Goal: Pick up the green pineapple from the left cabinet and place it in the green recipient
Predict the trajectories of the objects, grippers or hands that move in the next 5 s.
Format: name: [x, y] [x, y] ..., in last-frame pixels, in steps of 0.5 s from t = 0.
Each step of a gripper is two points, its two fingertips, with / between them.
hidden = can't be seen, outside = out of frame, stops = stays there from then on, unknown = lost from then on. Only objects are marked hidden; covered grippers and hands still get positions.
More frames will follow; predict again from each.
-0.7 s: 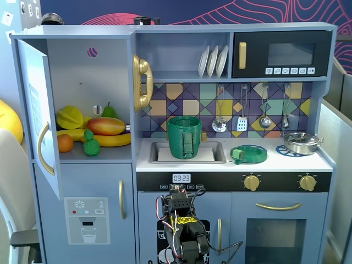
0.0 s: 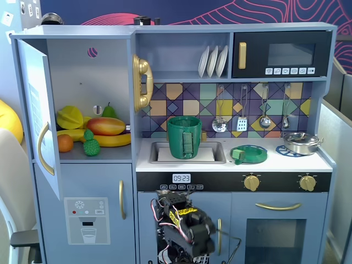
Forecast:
green toy pineapple: [91, 144] [91, 144] [91, 144] [91, 144] [91, 144] [91, 144] [91, 144] [91, 144] [91, 144] [99, 135] [113, 120]
gripper: [169, 247]/[168, 247] [124, 193]/[123, 193] [114, 147]/[102, 151] [117, 144]/[99, 150] [109, 143]/[89, 149] [104, 145]/[84, 151] [100, 142]/[80, 149] [100, 141]/[79, 148] [96, 142]/[76, 149] [86, 143]/[81, 144] [92, 125]/[87, 128]

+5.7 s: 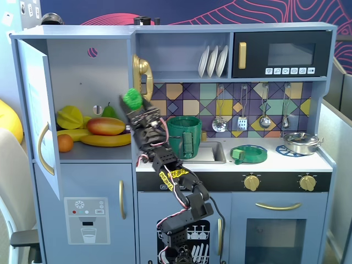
green toy pineapple: [133, 99] [165, 84] [182, 92] hidden hidden hidden hidden hidden hidden hidden hidden
gripper: [134, 83]/[128, 85] [172, 71]/[166, 71] [193, 77]/[187, 77] [200, 96]/[195, 97] [199, 101]/[190, 103] [195, 102]/[177, 102] [188, 102]/[172, 103] [177, 156]/[158, 160] [180, 210]/[157, 213] [183, 239]/[160, 240] [183, 244]/[163, 243]

